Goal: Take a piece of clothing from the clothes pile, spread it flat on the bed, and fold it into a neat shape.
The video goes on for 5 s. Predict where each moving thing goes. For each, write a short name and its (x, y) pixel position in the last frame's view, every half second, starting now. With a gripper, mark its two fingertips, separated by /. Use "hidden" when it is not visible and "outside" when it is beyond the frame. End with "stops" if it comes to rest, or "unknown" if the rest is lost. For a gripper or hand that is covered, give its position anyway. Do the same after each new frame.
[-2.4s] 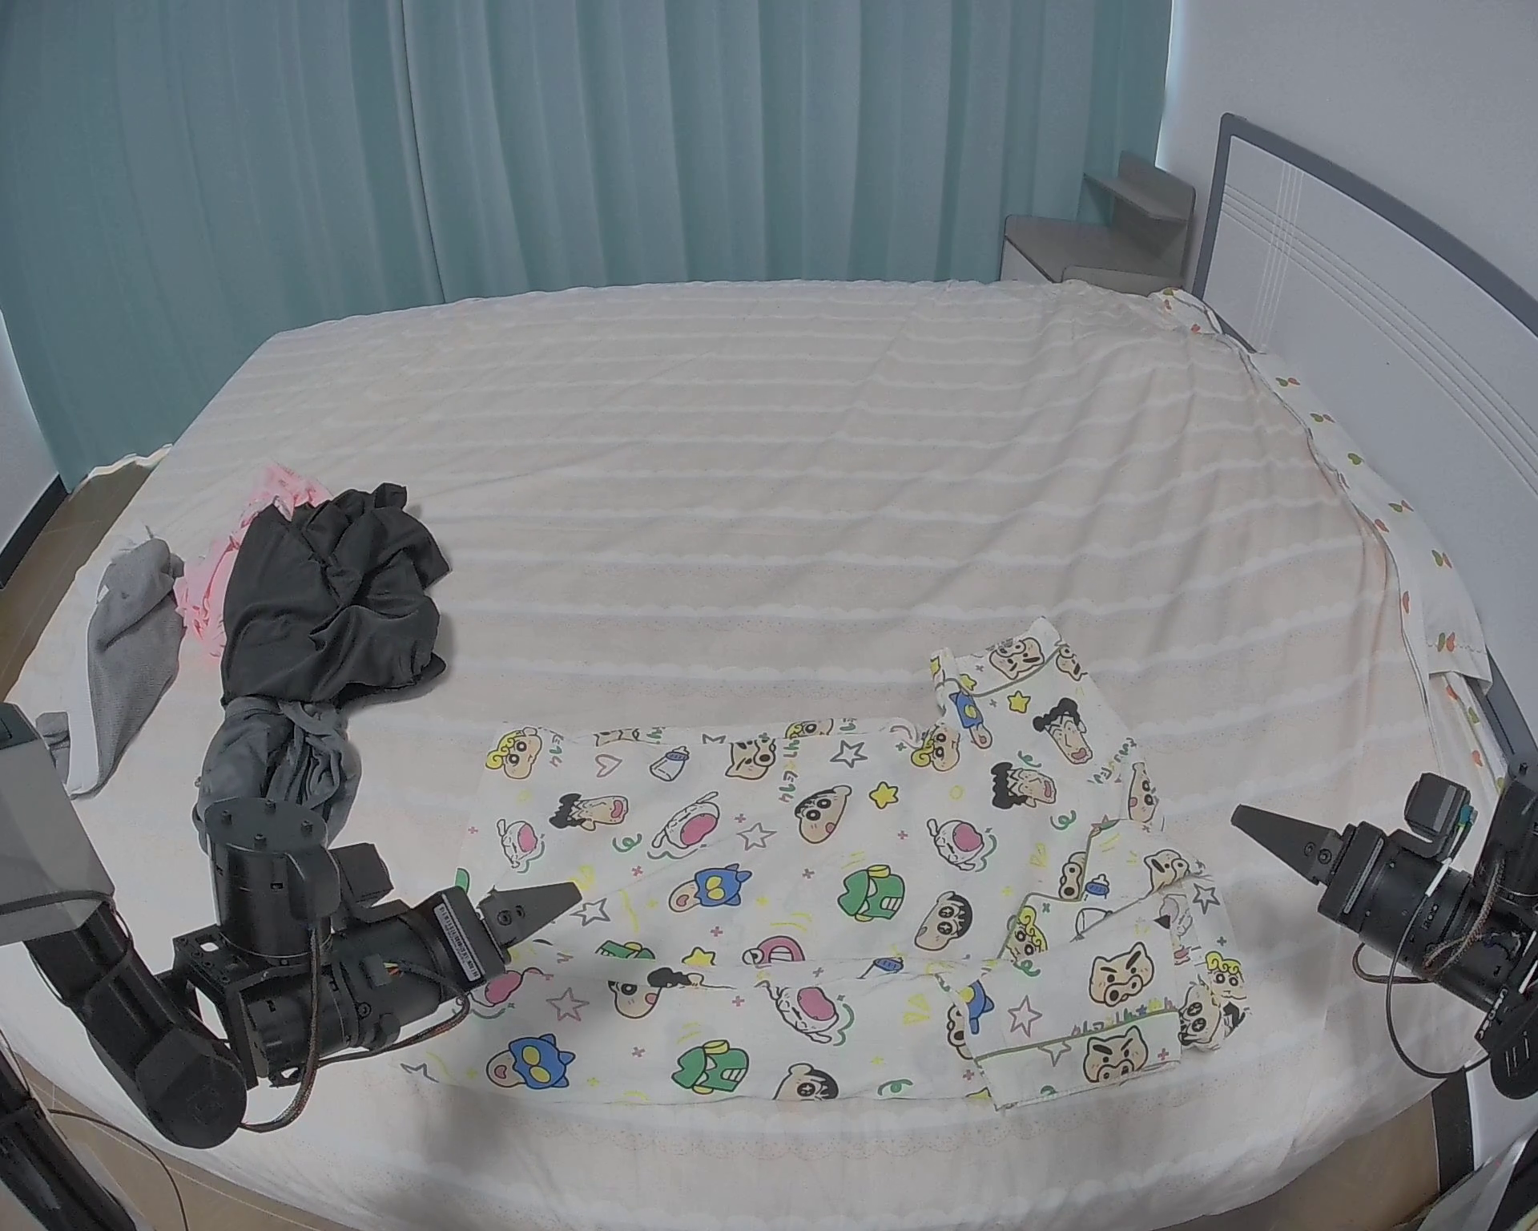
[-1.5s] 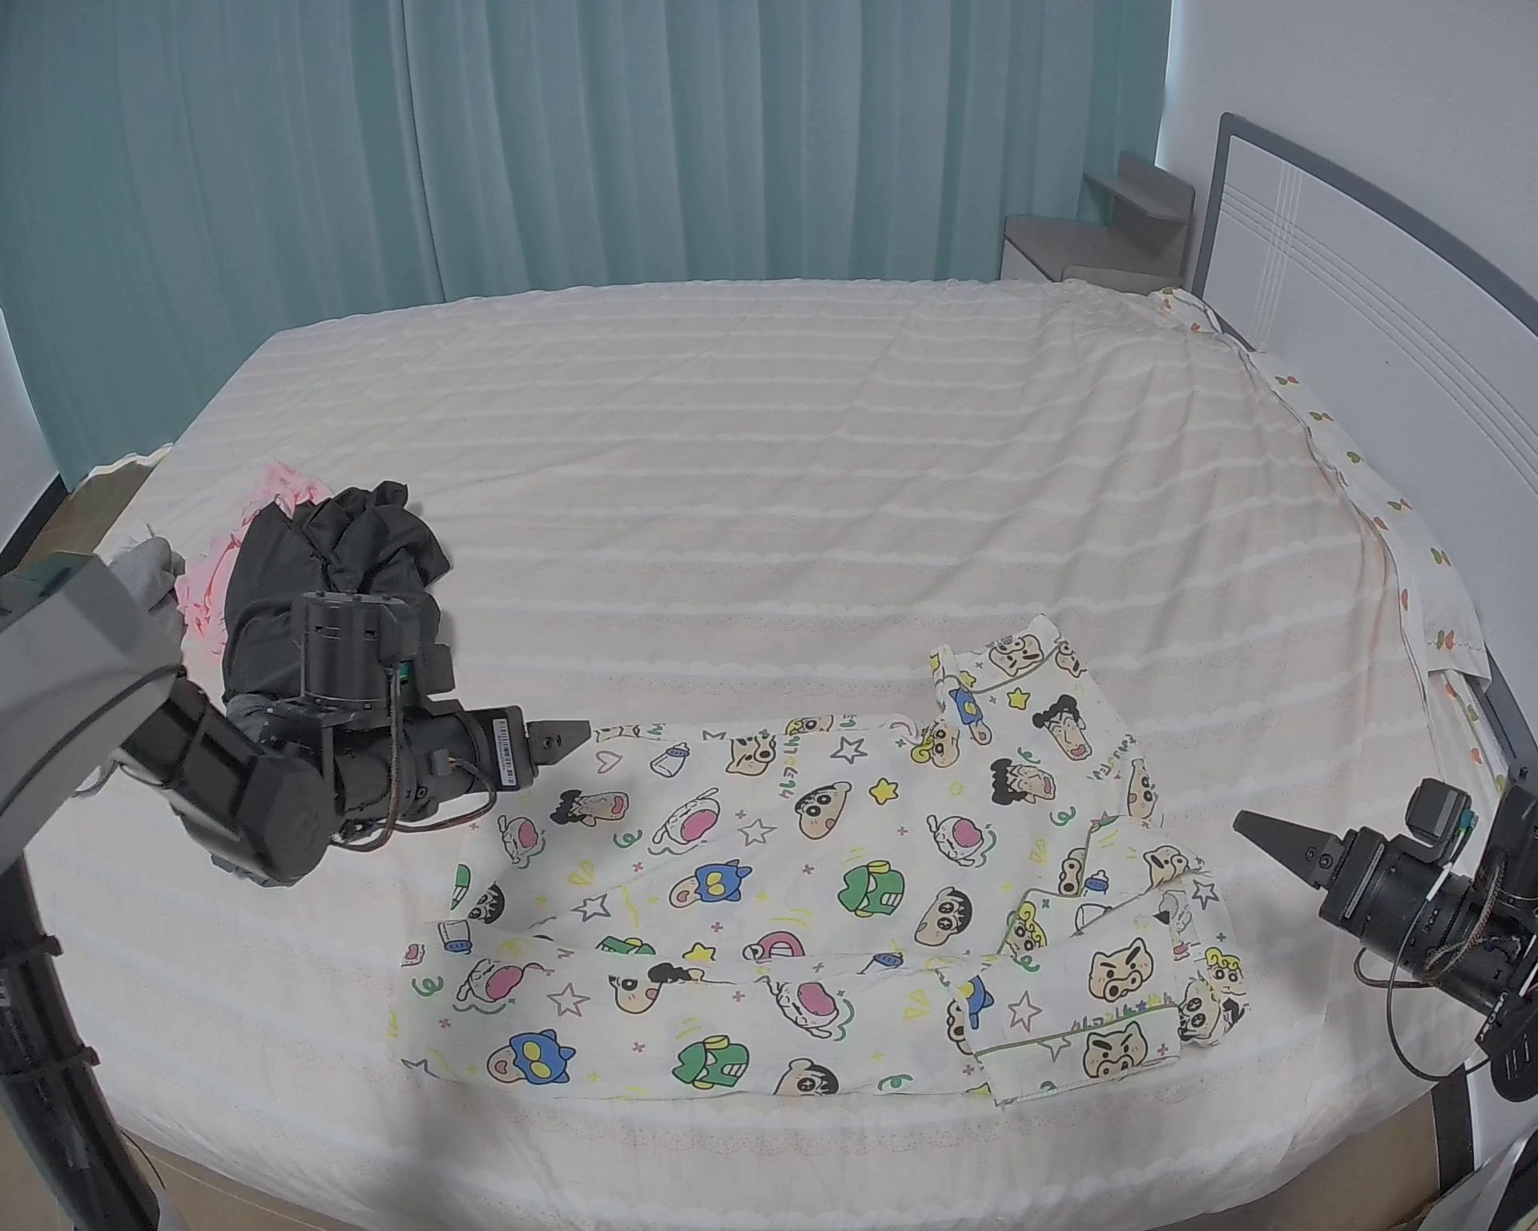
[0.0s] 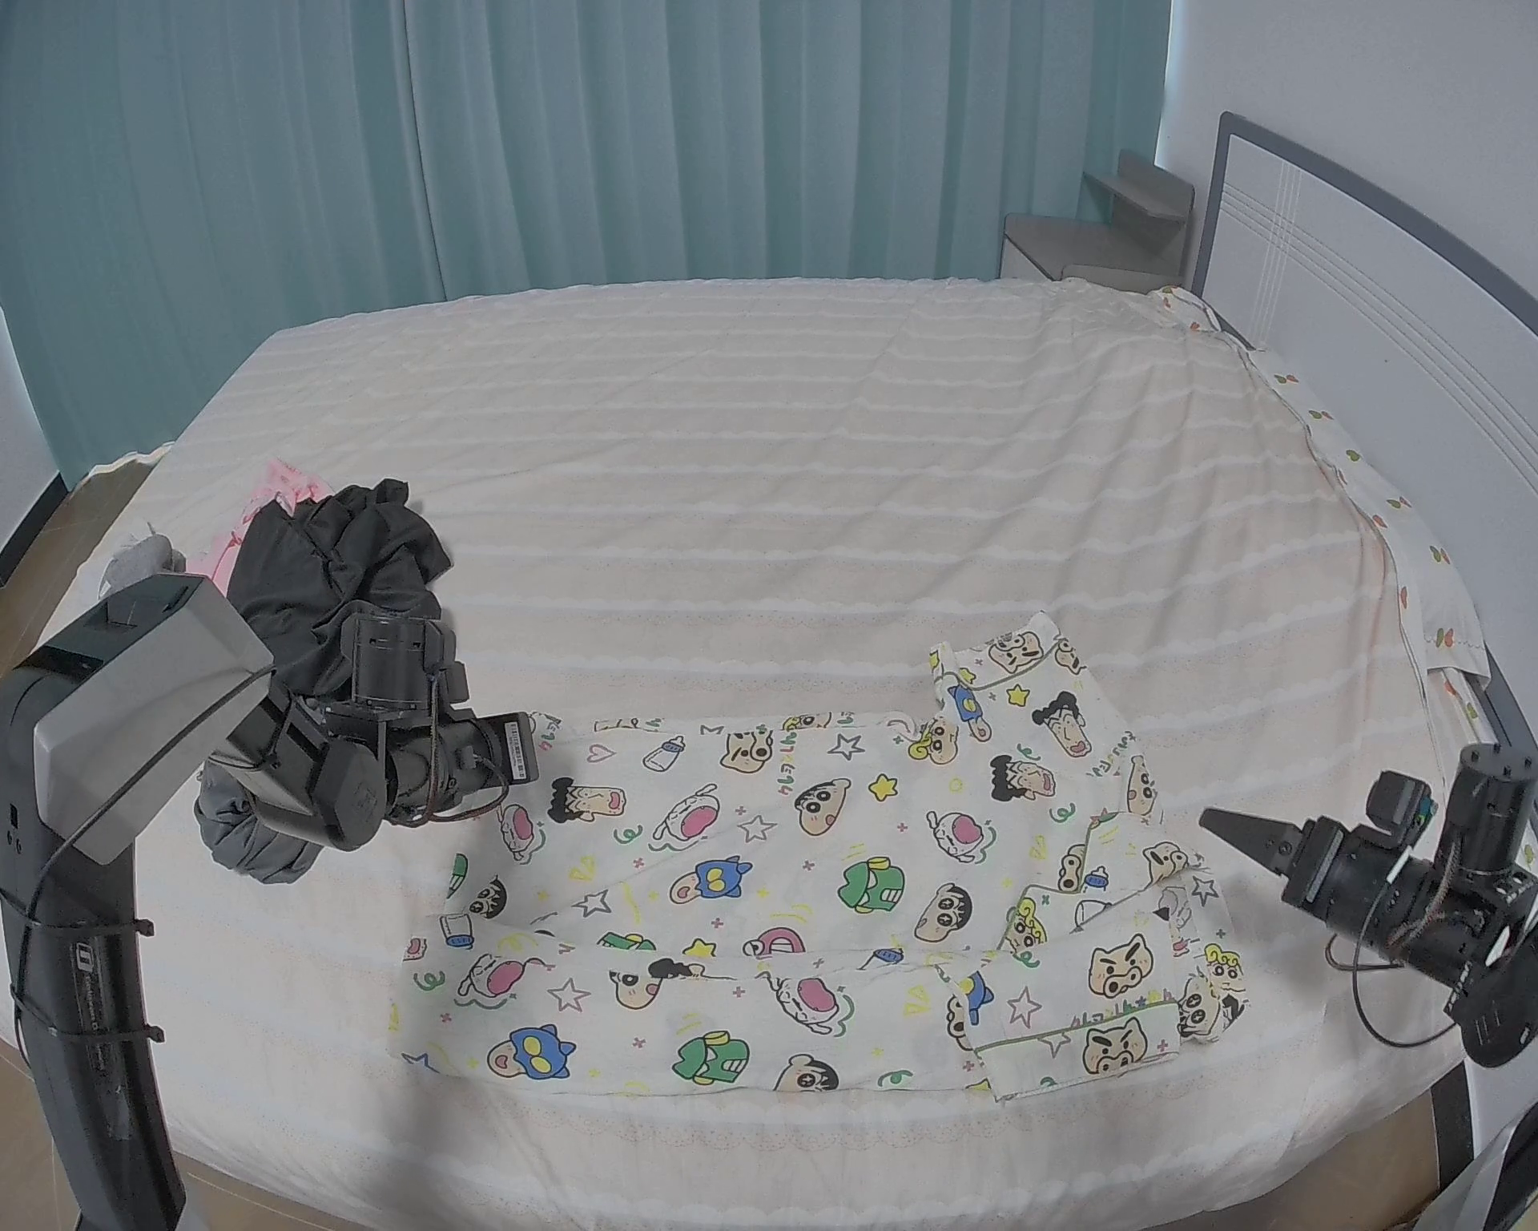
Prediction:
robot's left gripper: (513, 737)/(517, 736) (493, 717)/(497, 716) (468, 730)/(473, 729) (467, 721)/(471, 721) (499, 717)/(503, 716) (472, 710)/(511, 703) (448, 721)/(542, 705) (464, 737)/(556, 720) (517, 737)/(520, 736) stops
robot's right gripper: (1208, 805)/(1262, 839) (1141, 670)/(1205, 710) (1078, 667)/(1149, 698) (1096, 702)/(1165, 733) (1160, 700)/(1220, 739) (1175, 685)/(1220, 736) (1175, 700)/(1217, 752) (1171, 704)/(1213, 754) (1165, 704)/(1209, 755) (1131, 659)/(1182, 712) (1072, 669)/(1135, 703)

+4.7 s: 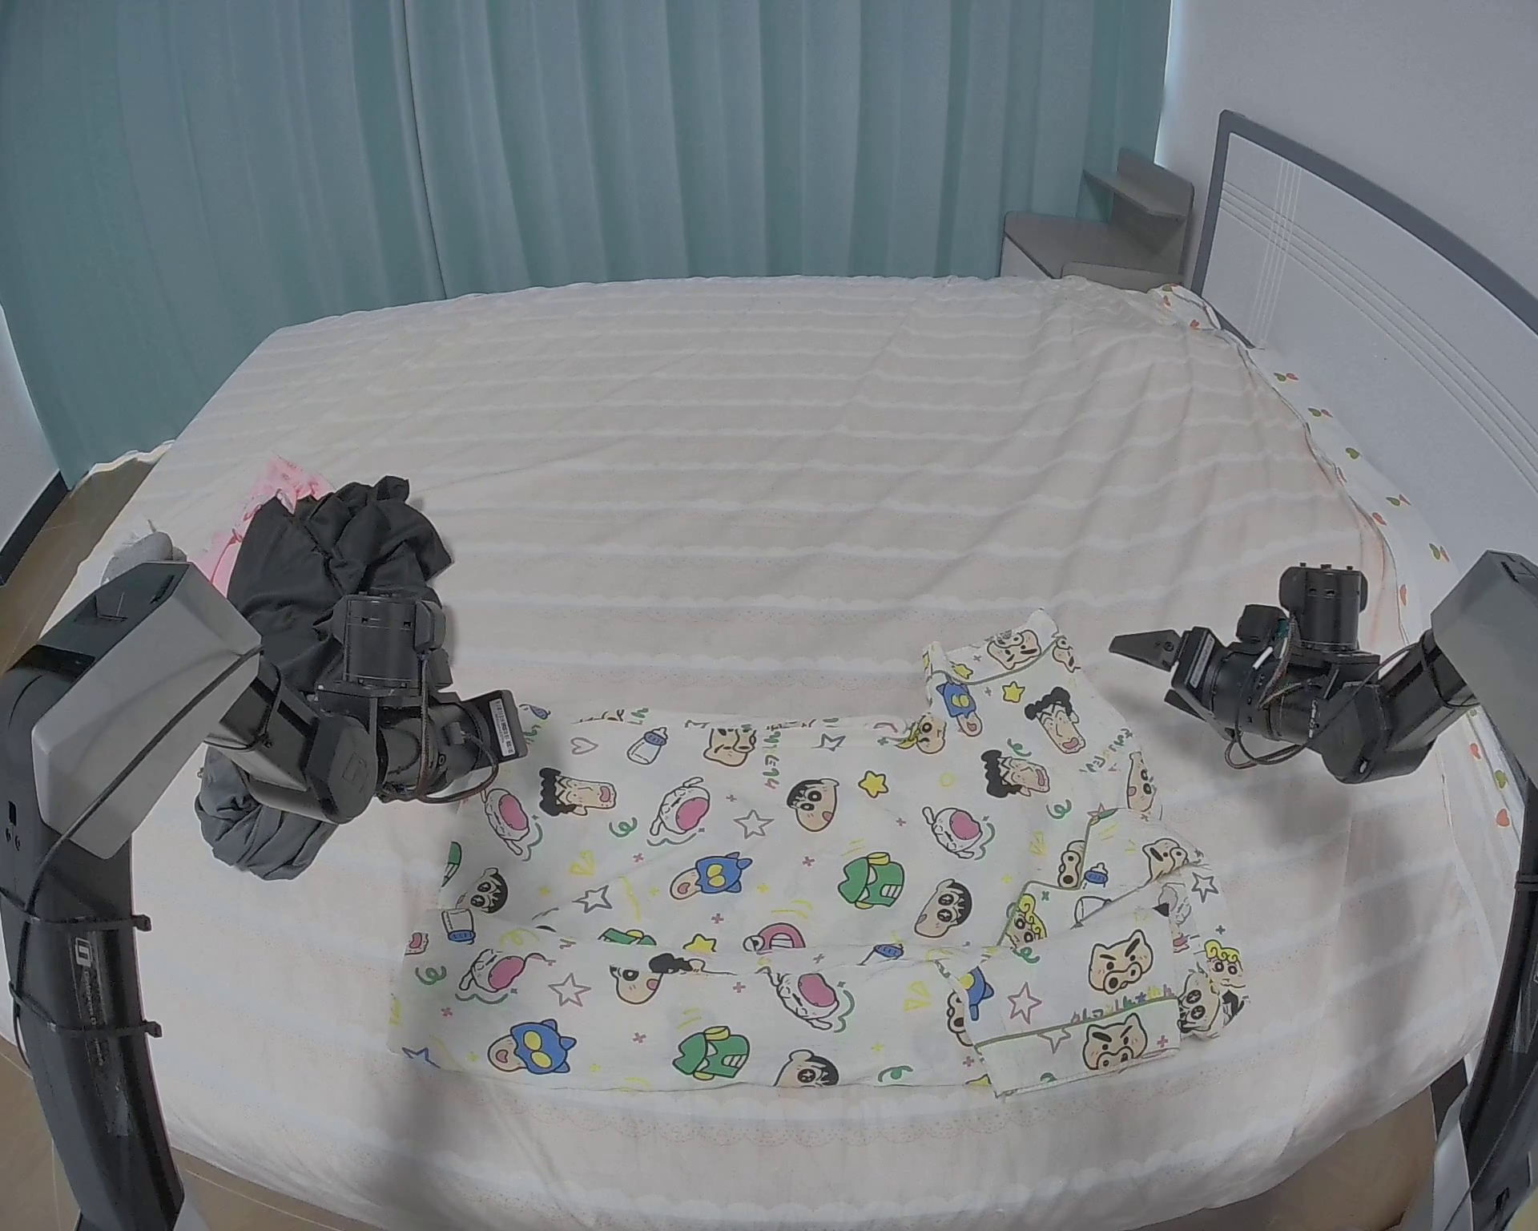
robot's left gripper: (502, 727)/(505, 726) (518, 725)/(522, 724) (521, 727)/(525, 726) (503, 714)/(507, 712) (491, 682)/(495, 681) (483, 667)/(487, 666) (480, 685)/(484, 684) (481, 727)/(486, 726) (480, 739)/(484, 738) (471, 670)/(475, 669) (462, 660)/(466, 659)
robot's right gripper: (1113, 636)/(1166, 686) (1044, 675)/(1110, 705) (1044, 693)/(1052, 696) (1070, 671)/(1073, 673) (1093, 647)/(1096, 649) (1103, 634)/(1105, 635) (1119, 664)/(1122, 665) (1143, 720)/(1145, 720) (1142, 771)/(1144, 772) (1130, 678)/(1133, 679) (1127, 654)/(1130, 655)

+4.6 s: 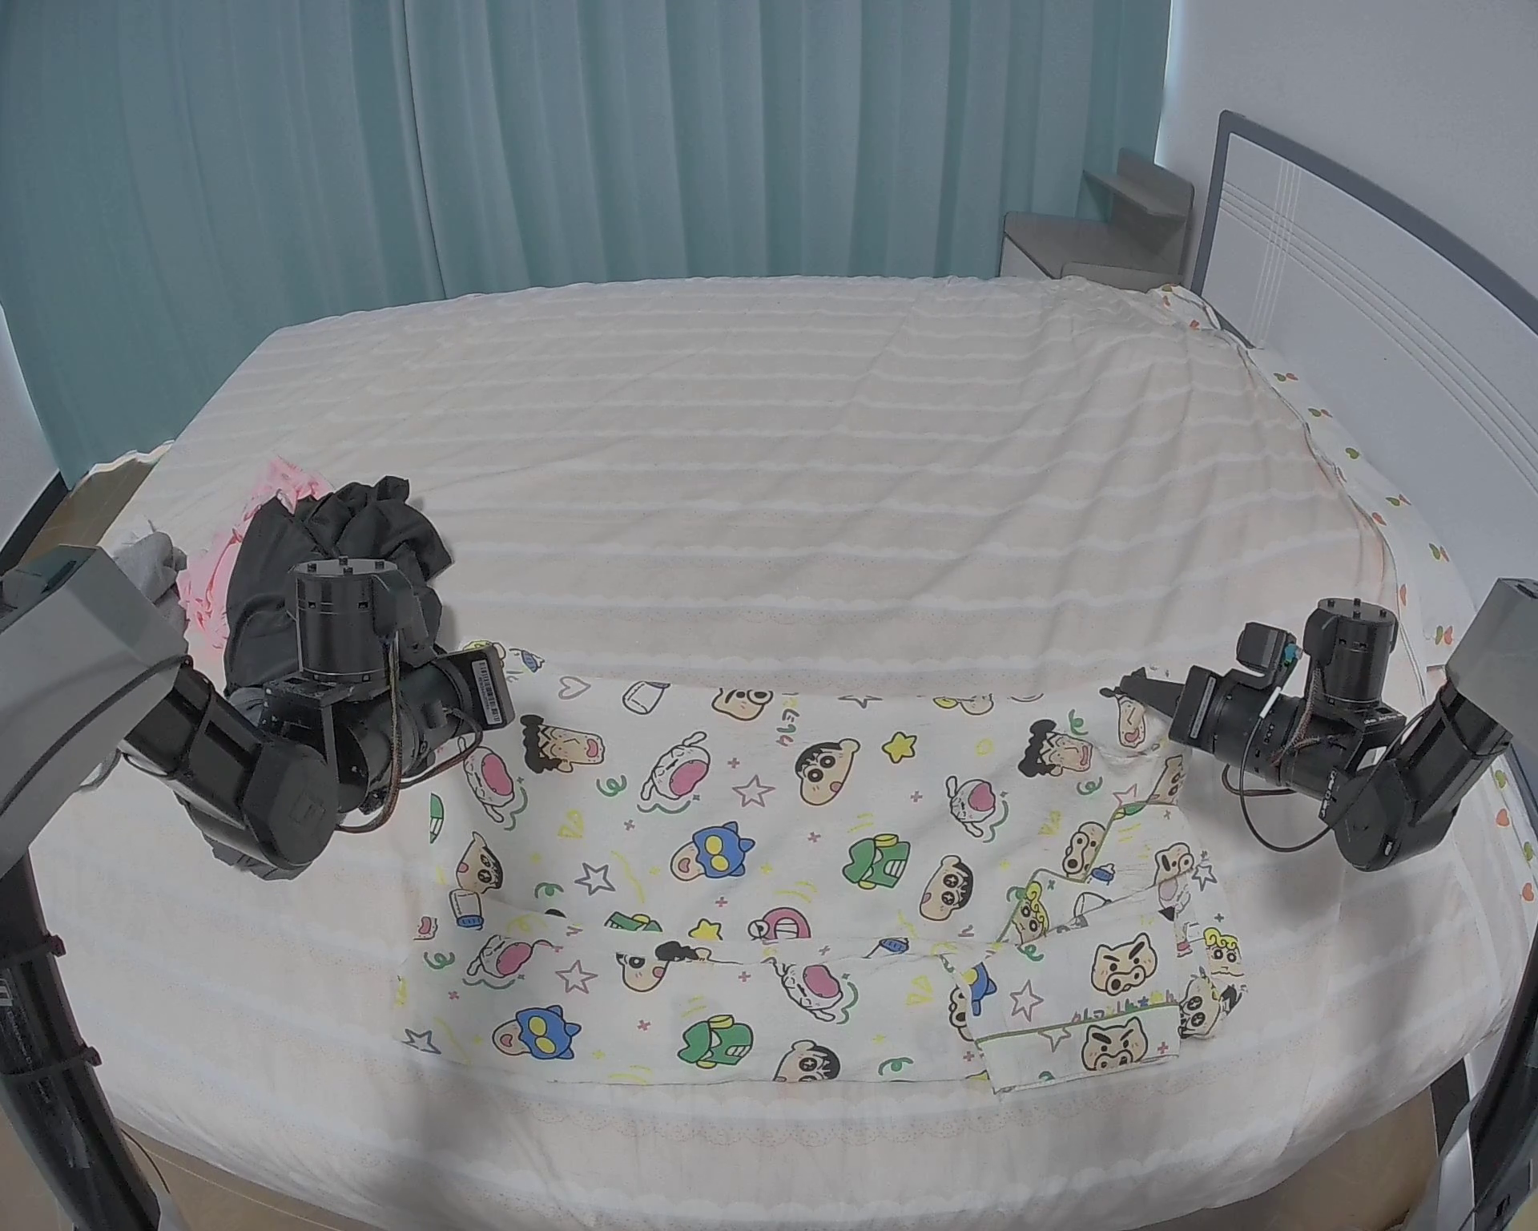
white cartoon-print shirt: (824, 882) (824, 887) (824, 892) (824, 906) (822, 932) (822, 943) stops
robot's left gripper: (471, 663)/(476, 662) (462, 662)/(466, 661) (457, 682)/(461, 682) (445, 710)/(449, 709) (442, 767)/(447, 767) (450, 847)/(454, 846) (453, 883)/(457, 883) (400, 895)/(507, 883) (349, 880)/(428, 823) (395, 926)/(429, 838) (396, 980)/(406, 896)
robot's right gripper: (1128, 671)/(1130, 672) (1127, 654)/(1130, 655) (1133, 670)/(1135, 671) (1139, 714)/(1142, 714) (1145, 791)/(1147, 791) (1143, 844)/(1145, 844) (1137, 904)/(1139, 904) (1115, 913)/(1169, 906) (1208, 833)/(1262, 841) (1170, 795)/(1231, 817) (1004, 732)/(1101, 755)

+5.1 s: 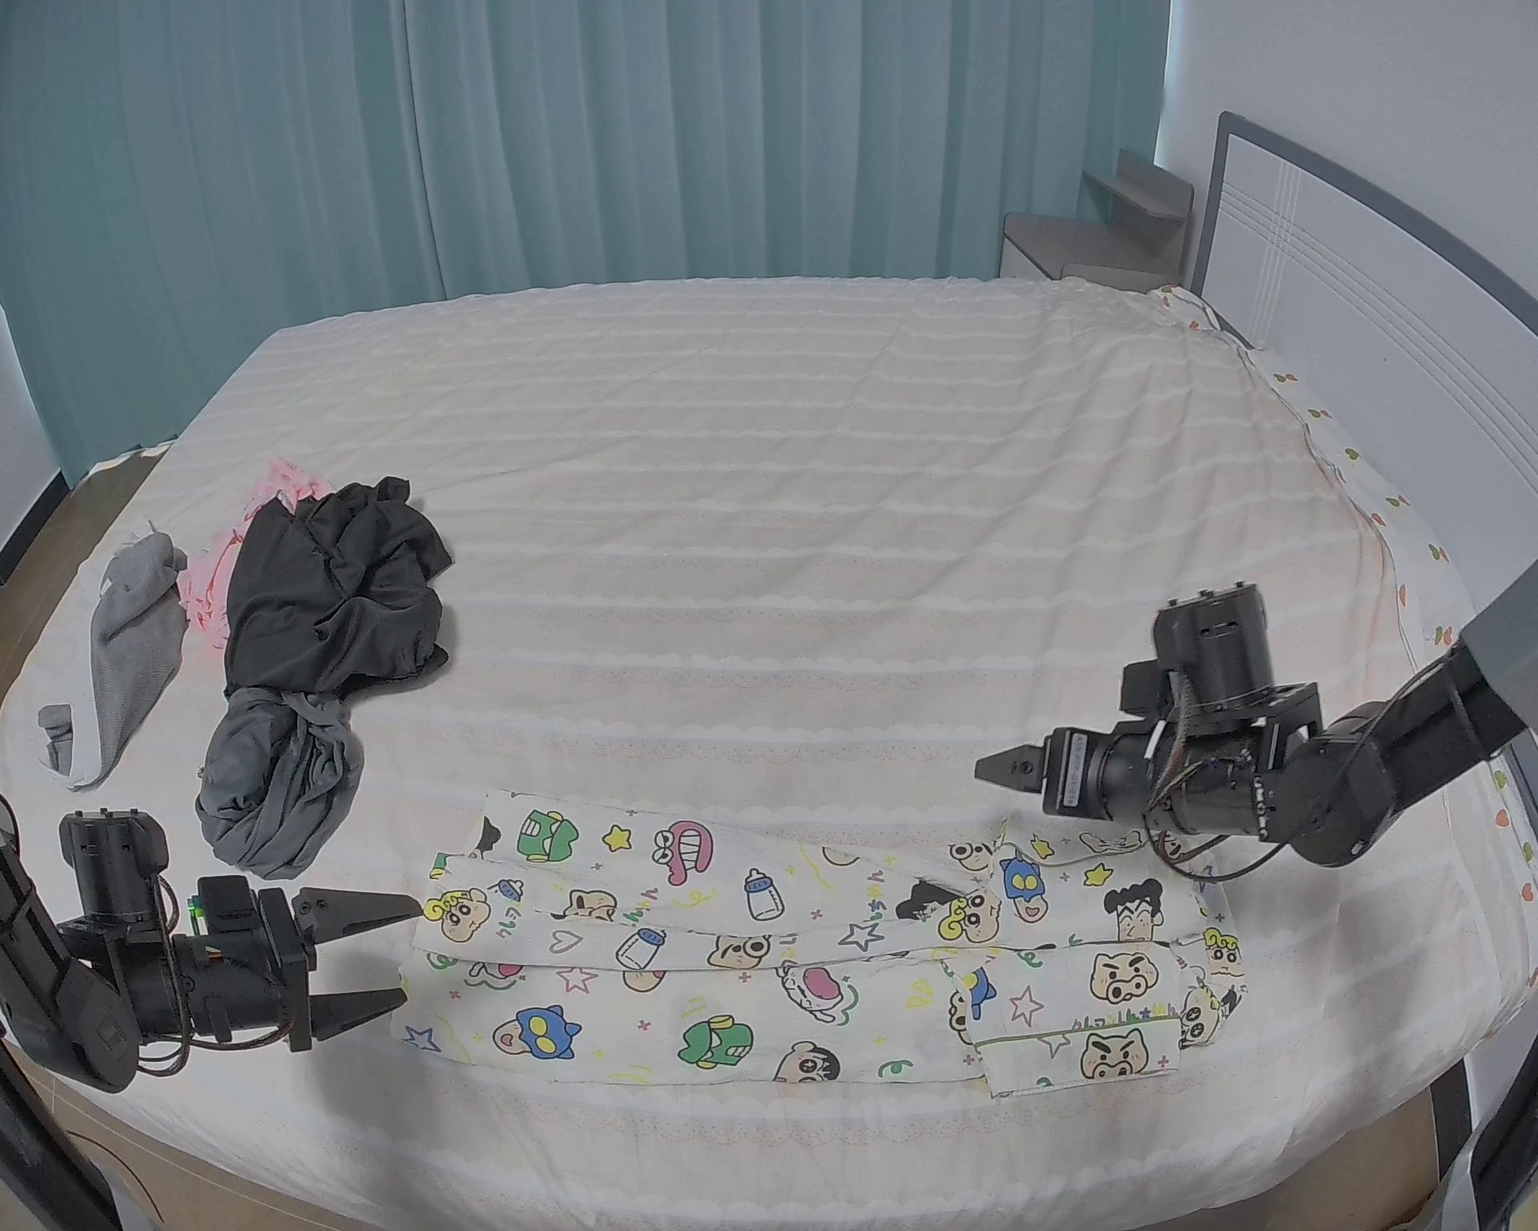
white cartoon-print shirt: (822, 950) (822, 950) (822, 950) (822, 950) (822, 950) (822, 950) (822, 950) (822, 950) (822, 950) (821, 926) (819, 888)
robot's left gripper: (396, 989)/(407, 905) (401, 1005)/(411, 921) (401, 1008)/(412, 924) (402, 1011)/(413, 927) (402, 1012)/(413, 928) (402, 1011)/(413, 928) (402, 1012)/(413, 928) (378, 968)/(402, 890) (366, 859)/(437, 791) (380, 856)/(460, 798) (409, 806)/(491, 754)
robot's right gripper: (980, 755)/(1082, 772) (948, 818)/(1058, 823) (995, 846)/(1000, 847) (983, 842)/(988, 842) (959, 849)/(994, 849) (992, 837)/(1101, 859) (1042, 866)/(1145, 897) (1147, 807)/(1228, 871) (1266, 827)/(1303, 886) (1311, 837)/(1331, 888) (1299, 886)/(1321, 917)

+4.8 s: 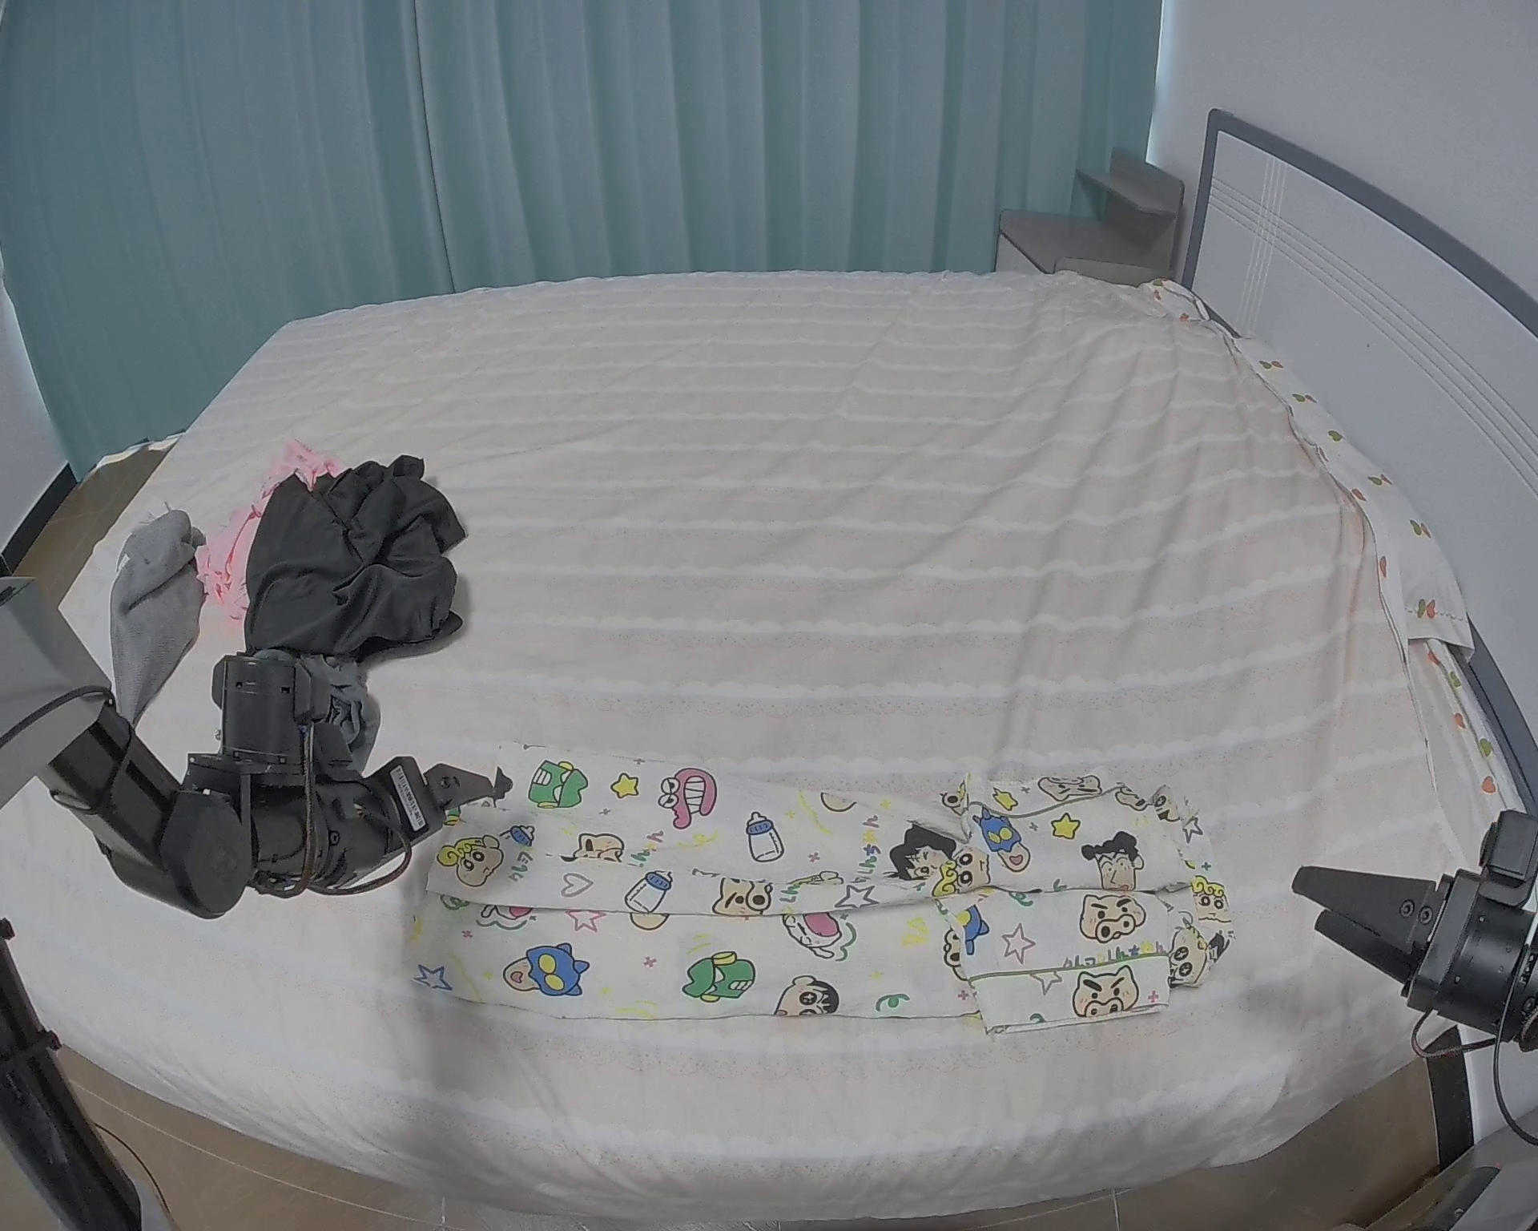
robot's left gripper: (399, 839)/(481, 785) (432, 793)/(513, 742) (462, 787)/(533, 745) (498, 780)/(501, 778) (462, 786)/(500, 762) (460, 800)/(530, 758) (487, 778)/(491, 776) (484, 735)/(488, 732) (480, 746)/(492, 739) (449, 755)/(531, 704) (466, 767)/(550, 717)
robot's right gripper: (1306, 862)/(1324, 904) (1296, 899)/(1320, 925) (1295, 904)/(1318, 929) (1290, 911)/(1312, 935) (1292, 909)/(1313, 933) (1291, 910)/(1313, 934) (1286, 922)/(1309, 943) stops

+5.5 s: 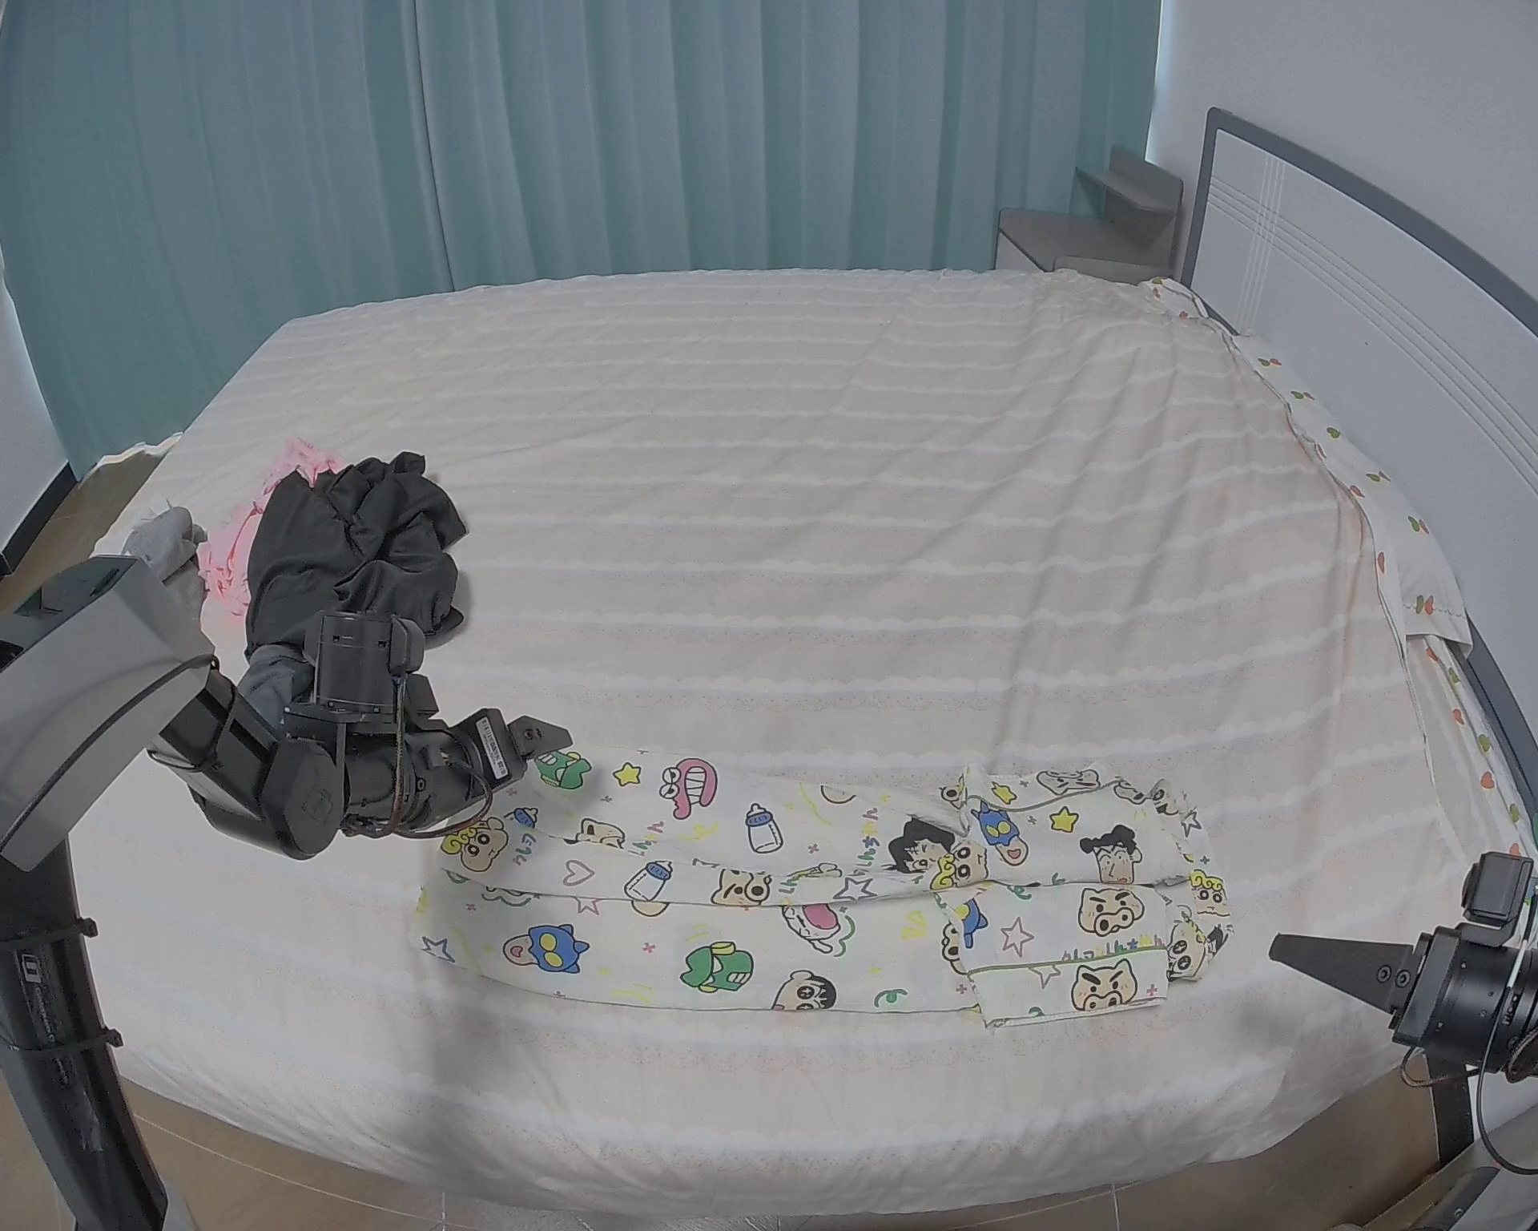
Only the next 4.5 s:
white cartoon-print shirt: (822, 882) (822, 882) (820, 880) (813, 871) (805, 862) (795, 849) (805, 866) (815, 878) stops
robot's left gripper: (474, 782)/(559, 734) (492, 799)/(540, 772) (505, 759)/(509, 757) (498, 697)/(502, 696) (498, 635)/(502, 633) (498, 580)/(502, 578) (484, 644)/(488, 643) (454, 747)/(458, 747) (459, 783)/(472, 781) (401, 800)/(485, 773)

